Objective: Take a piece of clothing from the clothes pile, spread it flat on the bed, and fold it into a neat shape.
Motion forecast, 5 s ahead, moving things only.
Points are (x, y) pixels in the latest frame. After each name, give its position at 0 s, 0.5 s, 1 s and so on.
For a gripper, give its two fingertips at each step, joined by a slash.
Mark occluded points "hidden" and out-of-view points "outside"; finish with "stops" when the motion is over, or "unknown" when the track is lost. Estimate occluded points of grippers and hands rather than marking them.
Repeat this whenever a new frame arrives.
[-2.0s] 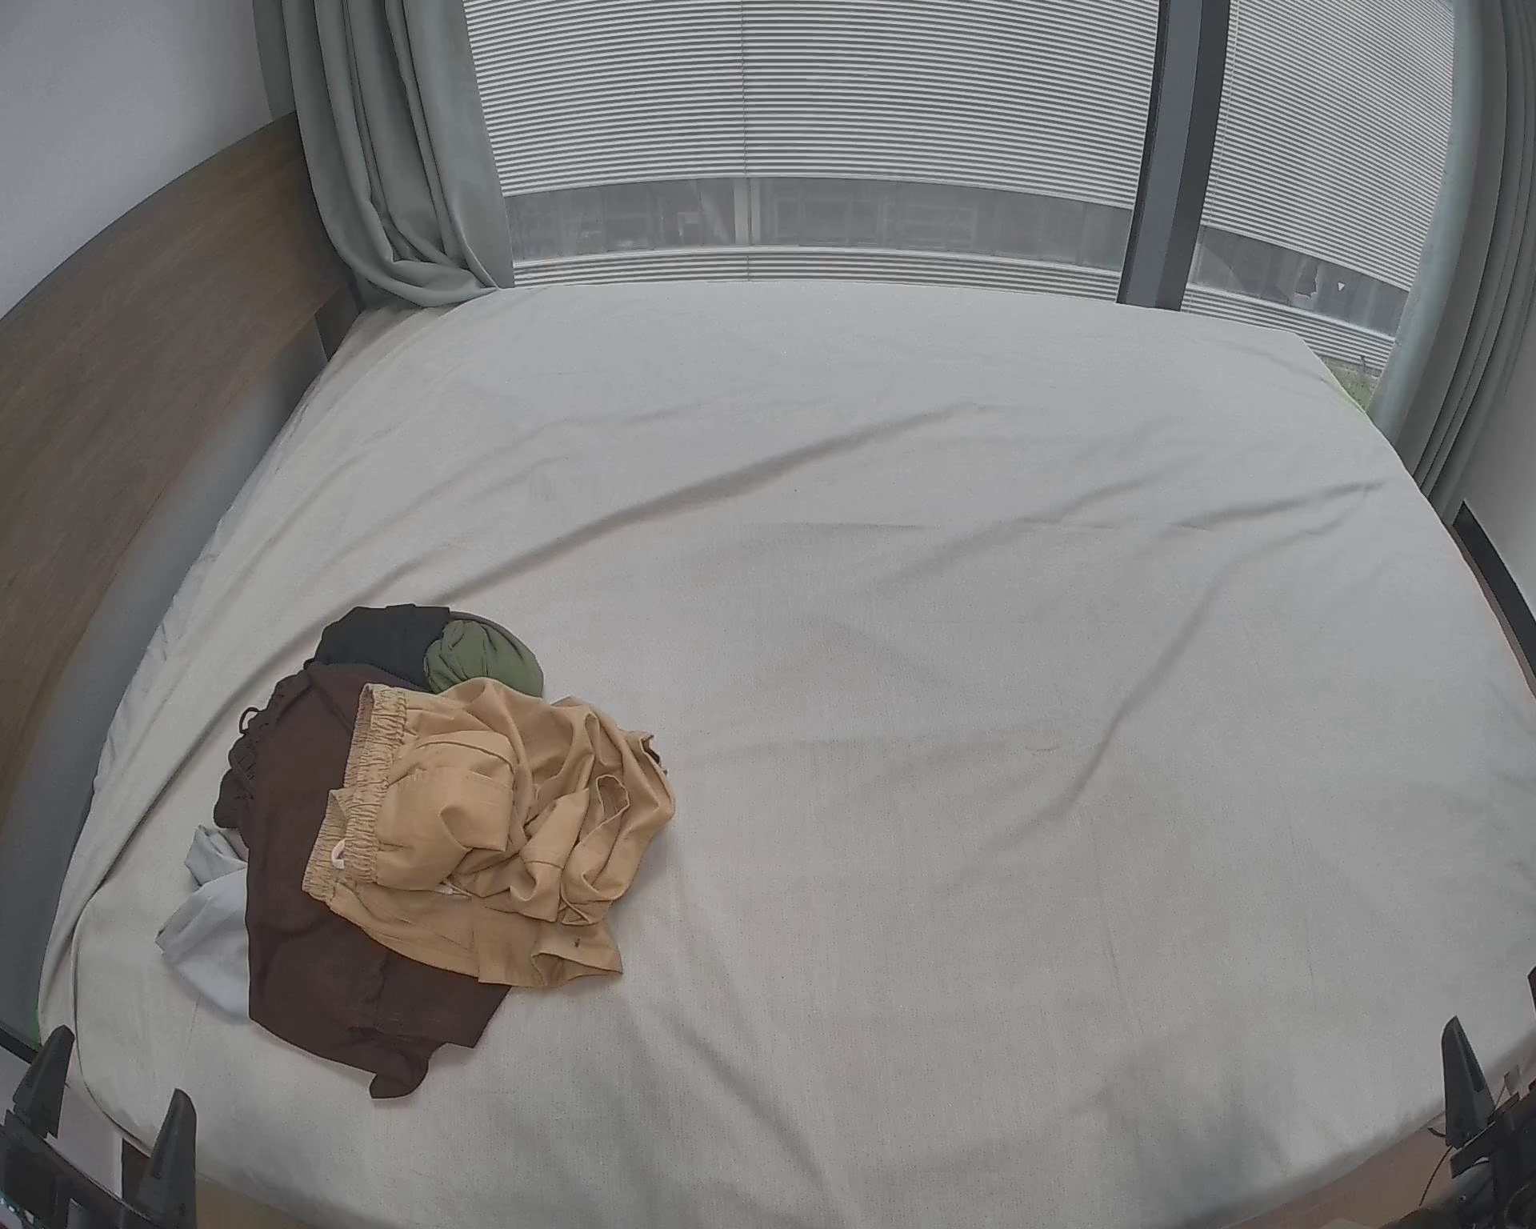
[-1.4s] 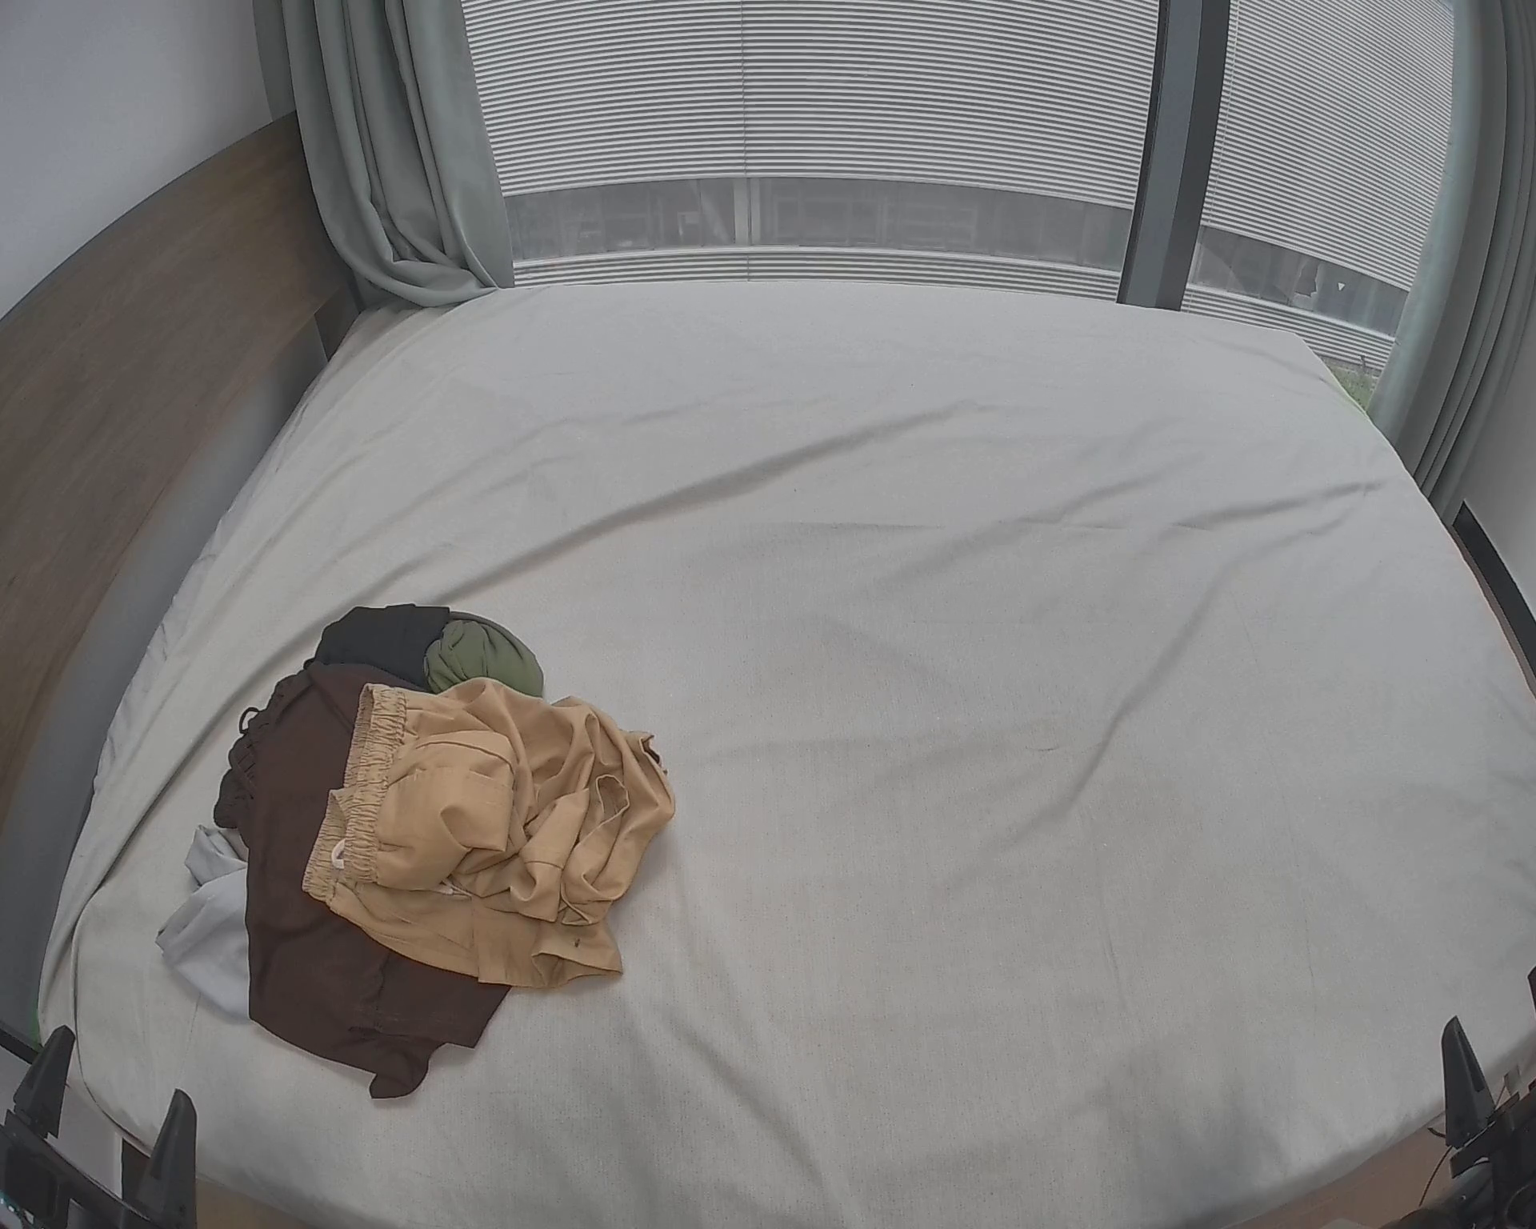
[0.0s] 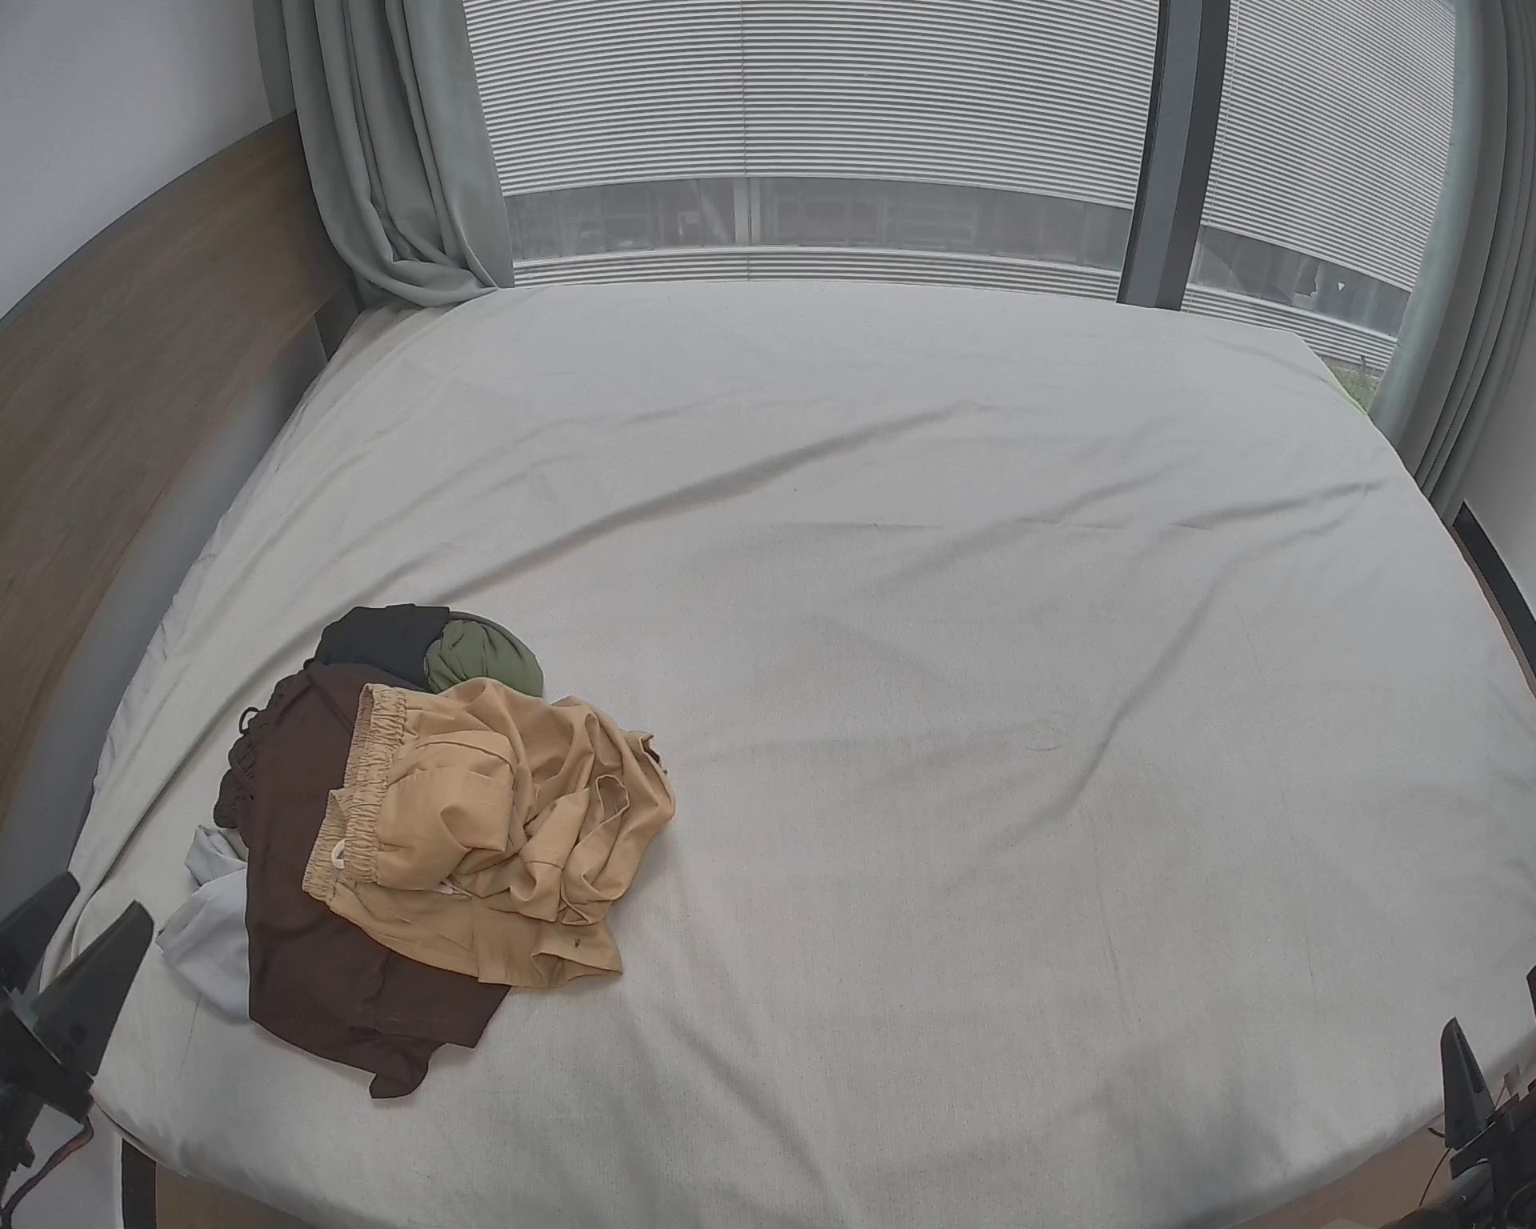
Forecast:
robot's left gripper: (72, 877)/(138, 912) (149, 801)/(229, 805) (217, 728)/(300, 707) (269, 713)/(353, 688) (280, 737)/(355, 708) (295, 739)/(362, 704) (313, 770)/(375, 733) (333, 787)/(392, 746) (352, 790)/(410, 748) (385, 780)/(438, 730) (406, 768)/(459, 720)

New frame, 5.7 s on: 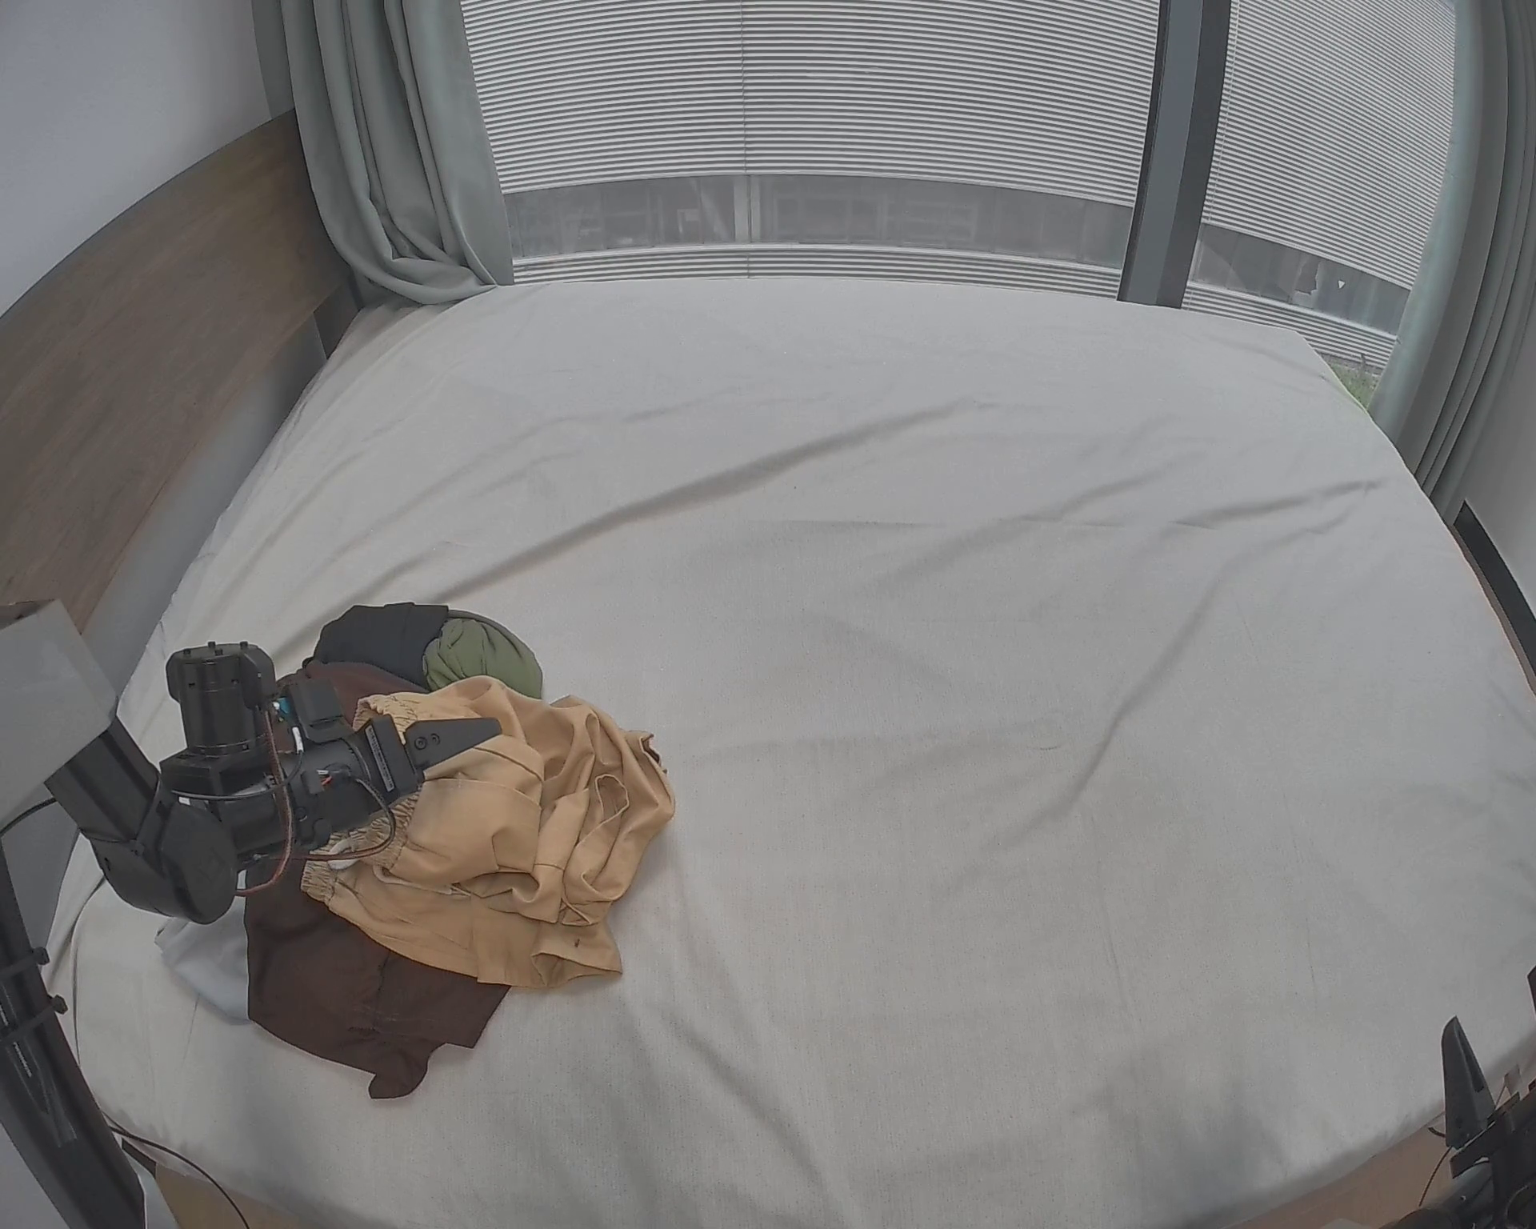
tan drawstring shorts: (494, 831) (494, 829) (494, 828) (500, 822) (505, 815) (520, 802) (546, 784) (612, 768) (691, 758) (788, 773) (893, 799)
robot's left gripper: (437, 764)/(494, 725) (453, 776)/(480, 763) (469, 764)/(472, 762) (461, 680)/(463, 676) (458, 619)/(459, 613) (501, 577)/(500, 570) (558, 549)/(556, 540) (604, 467)/(601, 456) (734, 465)/(732, 453) (904, 467)/(902, 454) (1047, 456)/(1046, 443)

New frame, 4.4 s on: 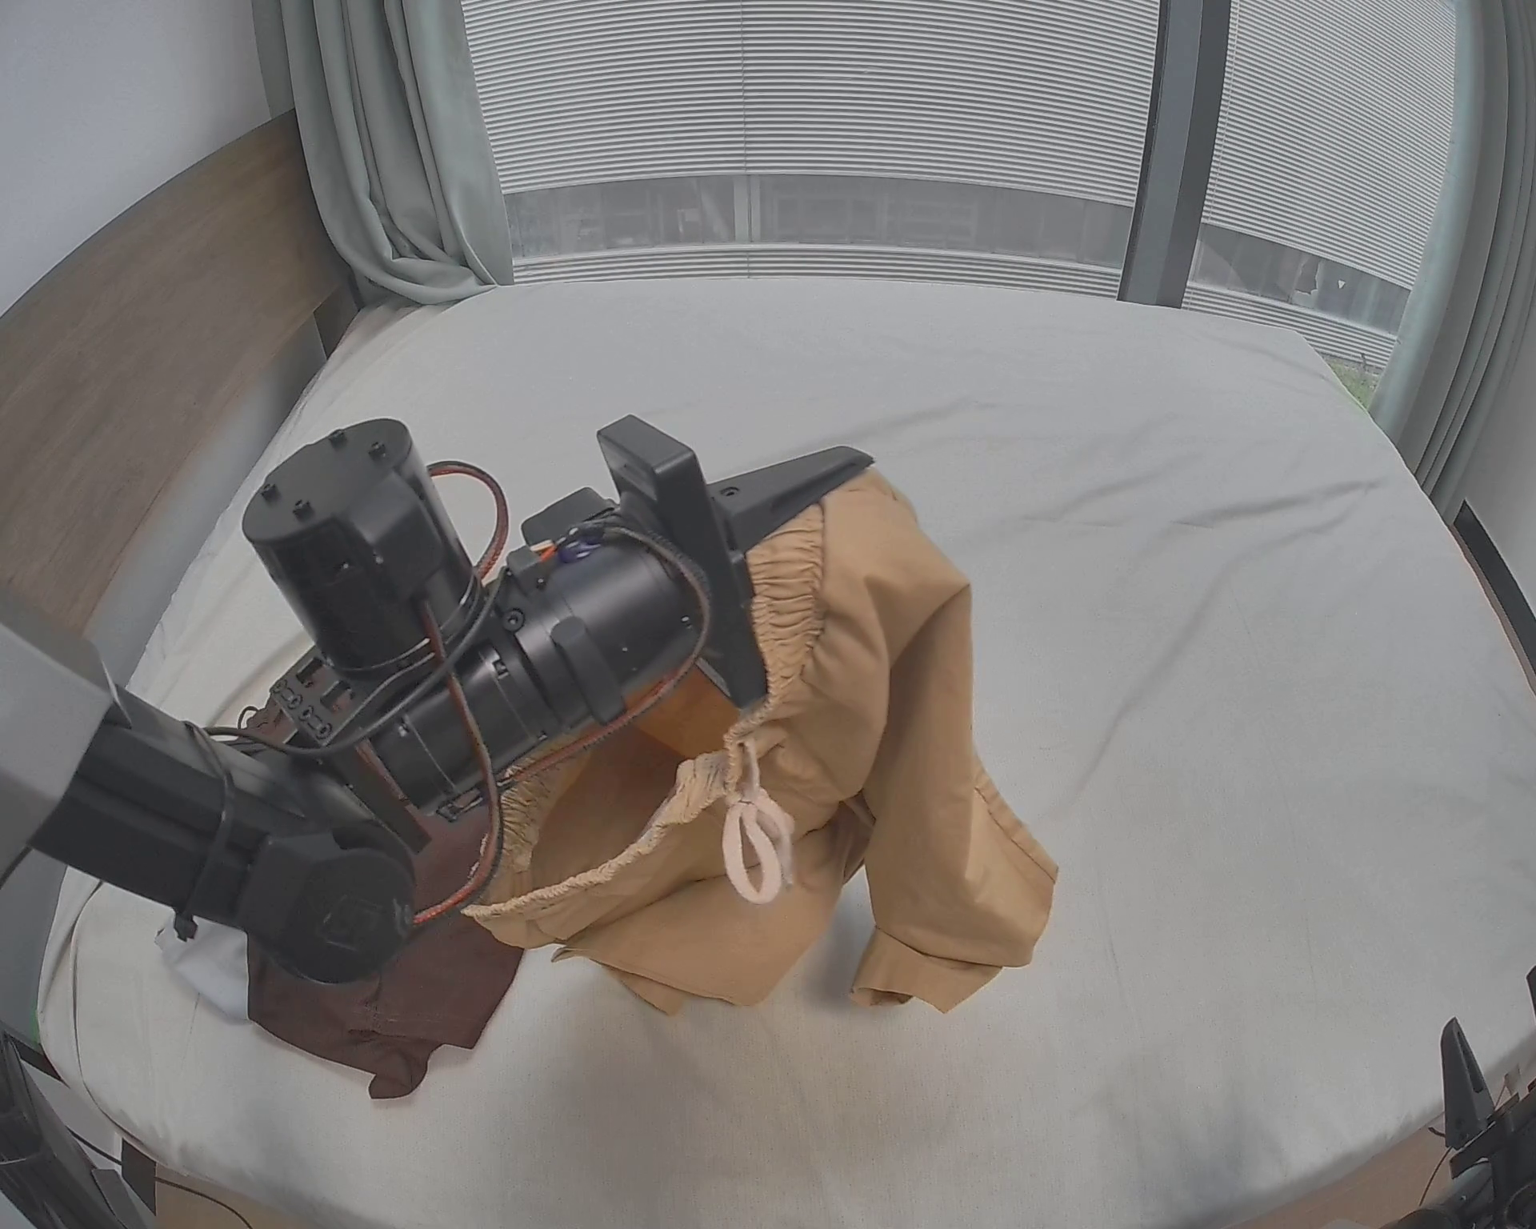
tan drawstring shorts: (768, 768) (869, 792) (982, 792) (1023, 776) (940, 807) (813, 836) (776, 855) (761, 871) stops
robot's left gripper: (863, 467)/(861, 455) (1023, 456)/(1022, 443) (1161, 427)/(1161, 413) (1153, 389)/(1152, 375) (939, 485)/(938, 474) (733, 548)/(733, 539) (550, 618)/(550, 612) (540, 724)/(542, 720) (544, 768)/(547, 765) stops
robot's right gripper: (1458, 1015)/(1534, 967) (1458, 1015)/(1534, 967) (1458, 1015)/(1534, 967) (1458, 1015)/(1534, 967) (1458, 1015)/(1534, 967) (1457, 1015)/(1534, 967) (1457, 1015)/(1534, 967) (1457, 1015)/(1534, 966) (1456, 1016)/(1534, 965) (1496, 981)/outside (1534, 876)/outside

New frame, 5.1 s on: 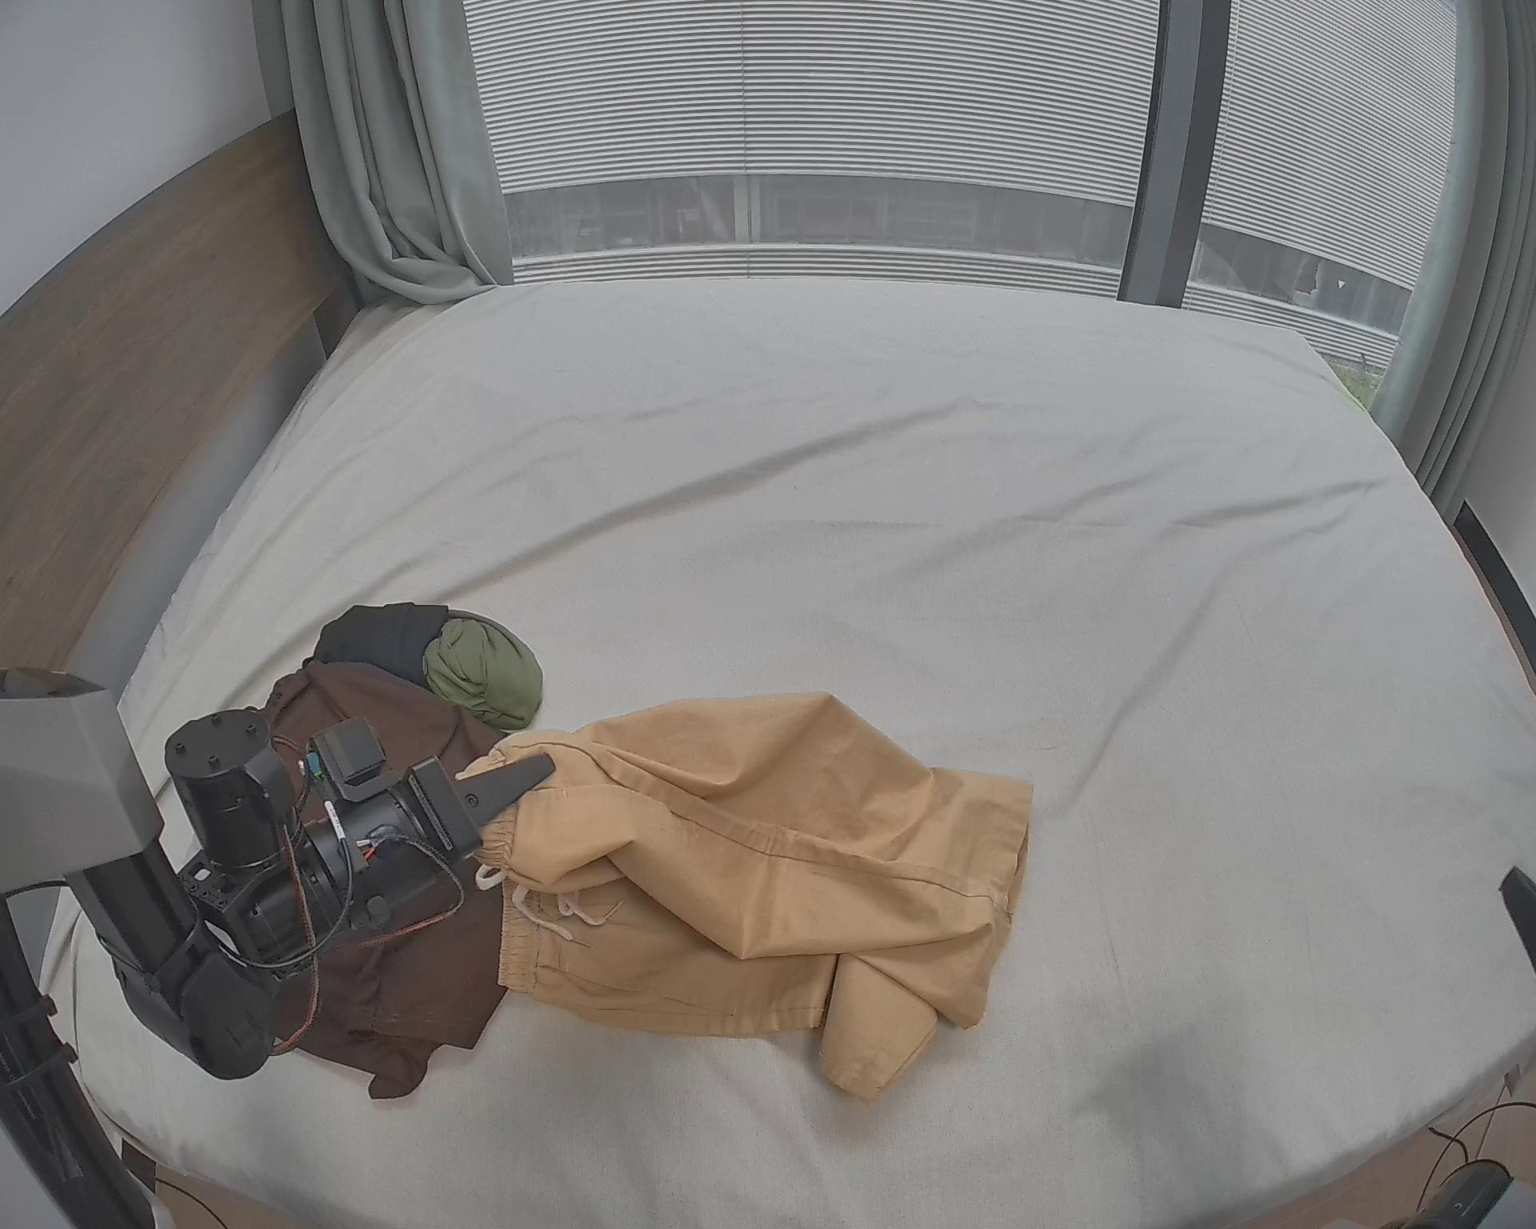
robot's left gripper: (544, 763)/(547, 761) (541, 762)/(545, 760) (538, 759)/(542, 756) (537, 760)/(540, 757) (535, 756)/(538, 754) (534, 756)/(537, 753) (516, 741)/(519, 738) (510, 734)/(513, 732) stops
robot's right gripper: (1515, 862)/outside (1378, 727)/(1419, 663) (1209, 770)/(1270, 744) (1132, 776)/(1200, 763) (1069, 808)/(1136, 812) (1035, 830)/(1101, 844) (994, 860)/(1055, 883) (963, 894)/(1026, 917) (937, 885)/(999, 913) (922, 867)/(978, 903) (943, 846)/(995, 883)

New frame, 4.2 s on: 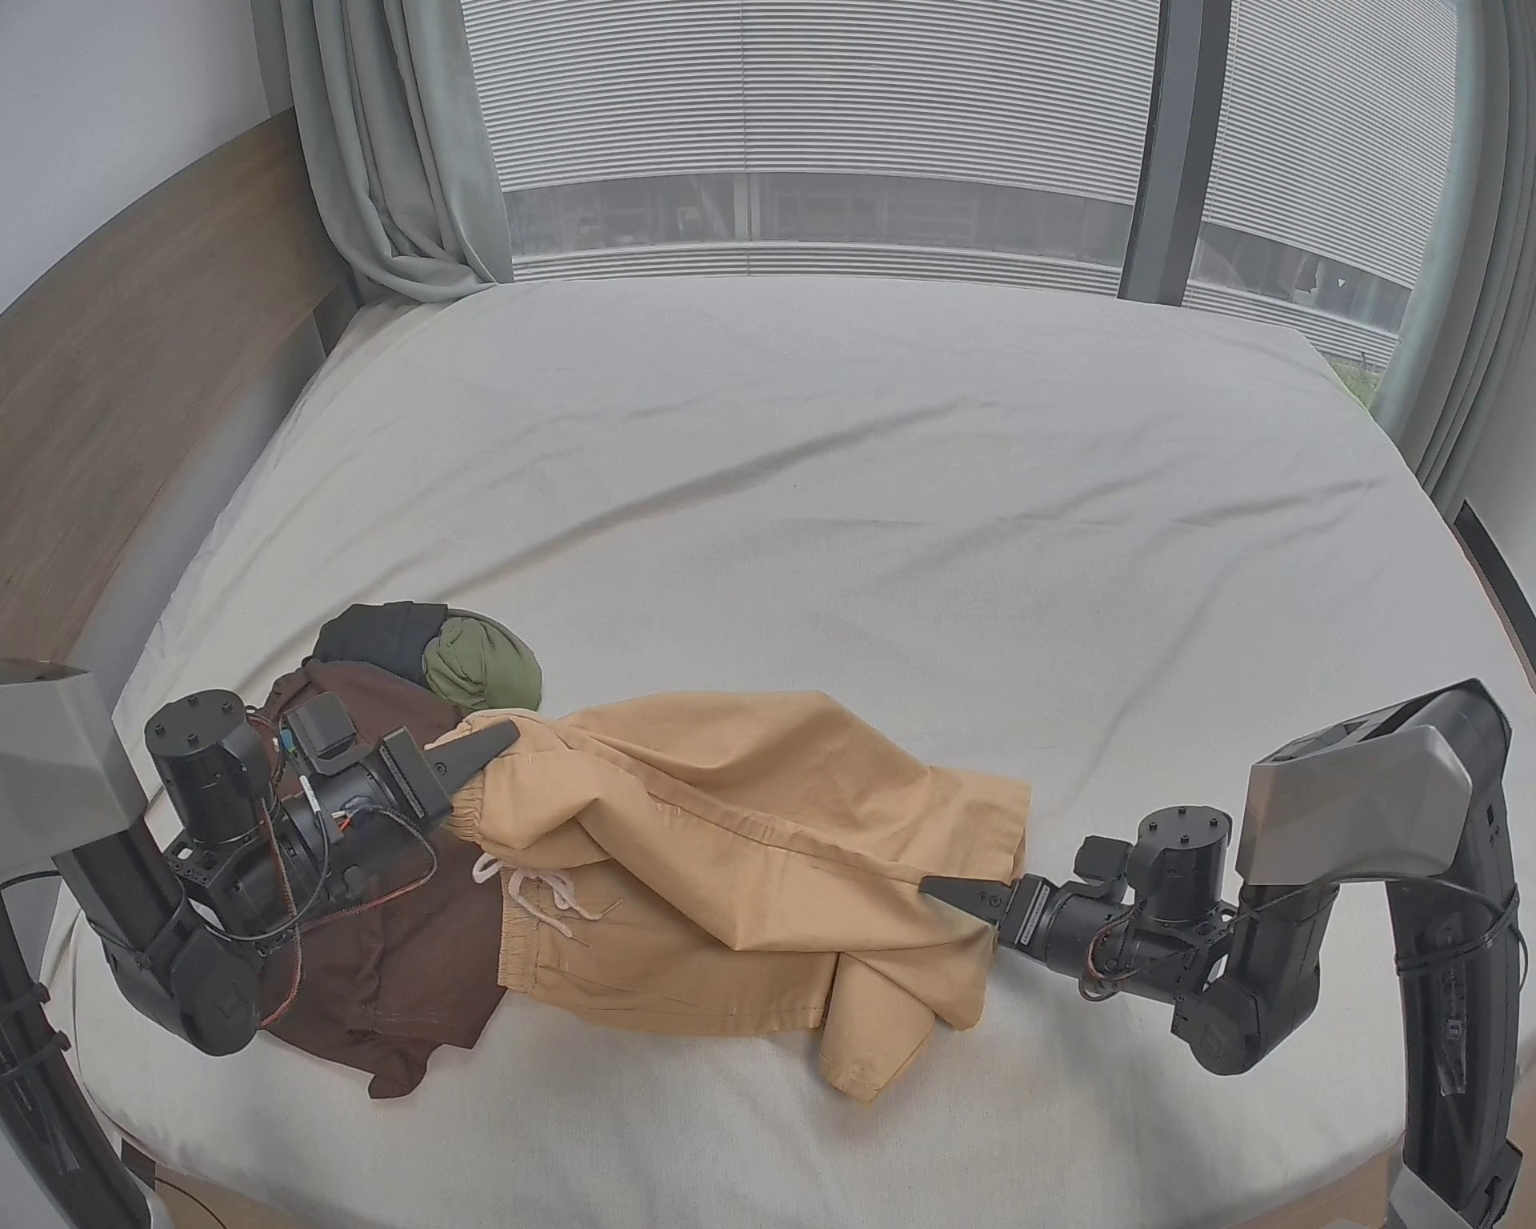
tan drawstring shorts: (754, 874) (755, 874) (757, 874) (758, 874) (757, 874) (756, 874) (757, 872) (758, 867) (758, 860) (761, 851) (765, 844)
robot's right gripper: (929, 879)/(988, 910) (927, 857)/(982, 894) (949, 853)/(1001, 887) (958, 886)/(1005, 910) (953, 862)/(1000, 884) (916, 877)/(966, 895) (909, 866)/(954, 882) (945, 863)/(948, 864) (985, 810)/(987, 811) (1017, 759)/(1018, 760) (1045, 727)/(1047, 728)

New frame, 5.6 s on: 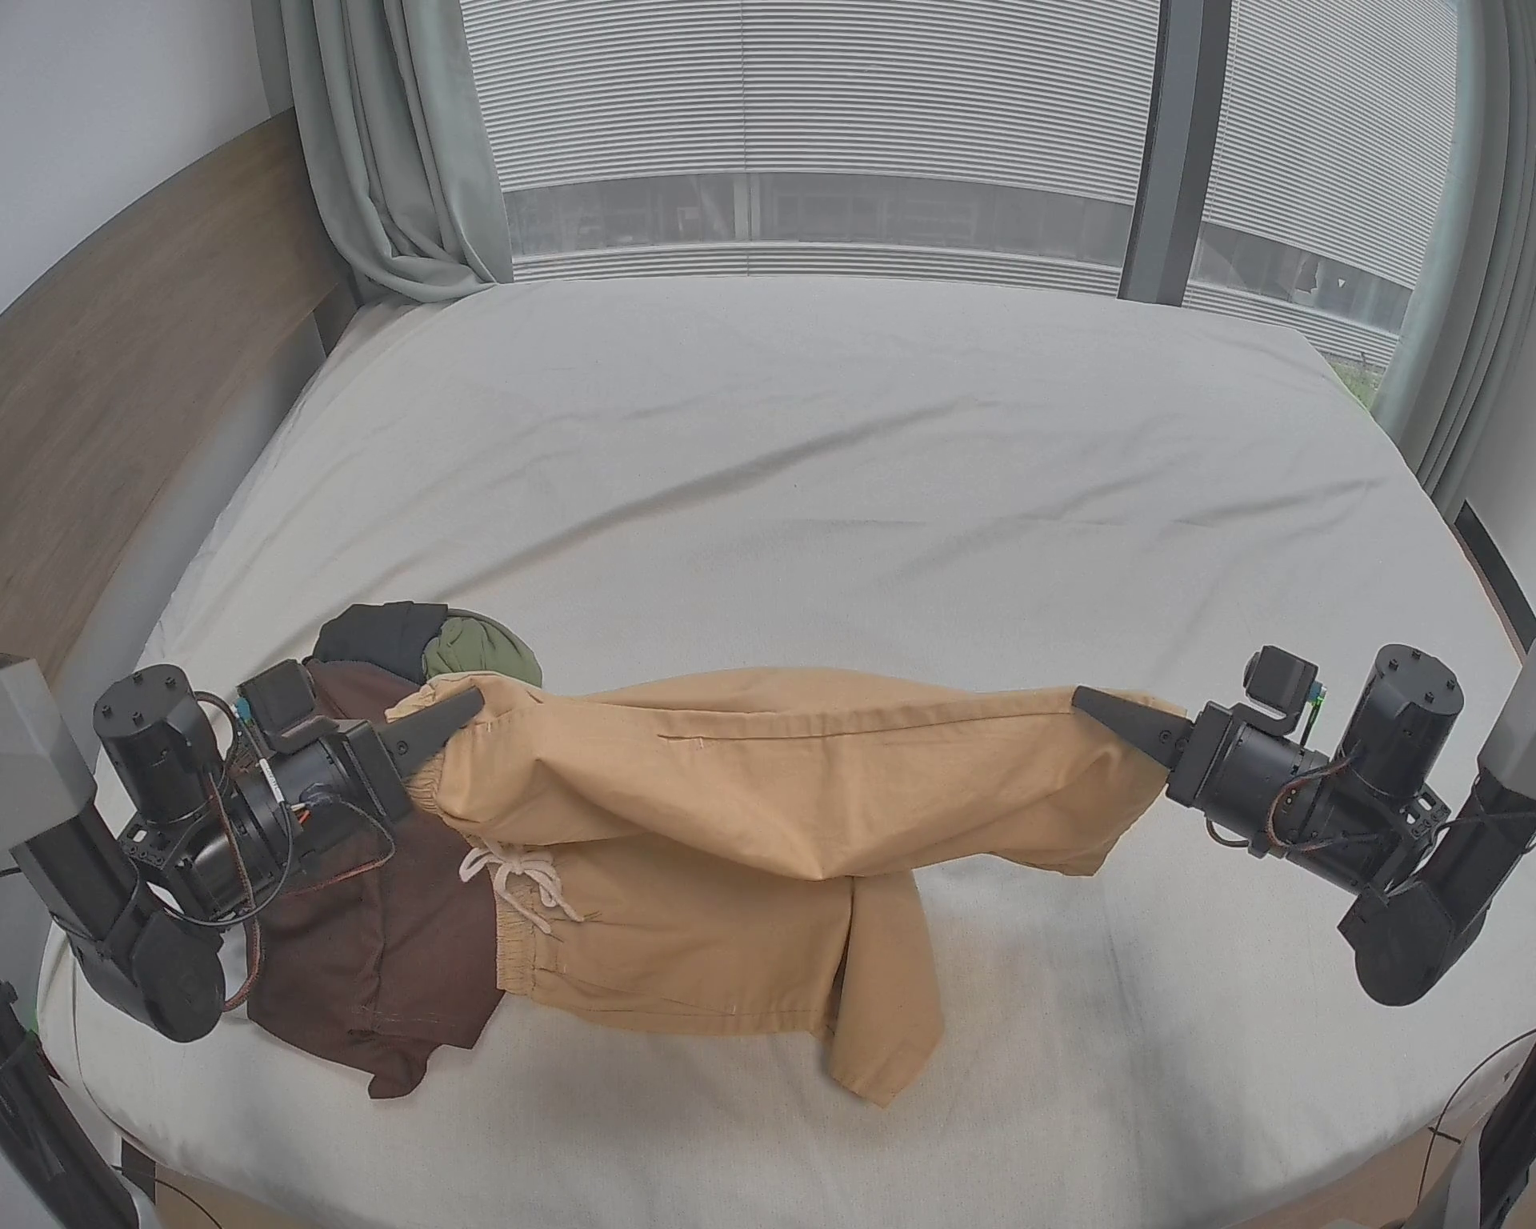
tan drawstring shorts: (763, 838) (768, 823) (768, 816) (767, 807) (762, 787) (755, 783) (754, 779) (754, 772) (754, 771) (743, 790) (732, 809)
robot's left gripper: (471, 695)/(475, 694) (462, 686)/(465, 686) (450, 671)/(454, 671) (446, 660)/(450, 659) (449, 616)/(453, 614) (472, 600)/(476, 598) (492, 589)/(496, 588) (496, 568)/(500, 566) (506, 572)/(510, 570) (490, 593)/(542, 554) (473, 642)/(526, 596)
robot's right gripper: (1082, 690)/(1083, 691) (1112, 655)/(1113, 656) (1126, 639)/(1127, 640) (1125, 625)/(1127, 627) (1092, 586)/(1094, 587) (1074, 576)/(1076, 578) (1050, 574)/(1052, 575) (1035, 557)/(1037, 558) (1019, 551)/(1021, 552) (1004, 517)/(1049, 543) (1003, 631)/(1051, 655)

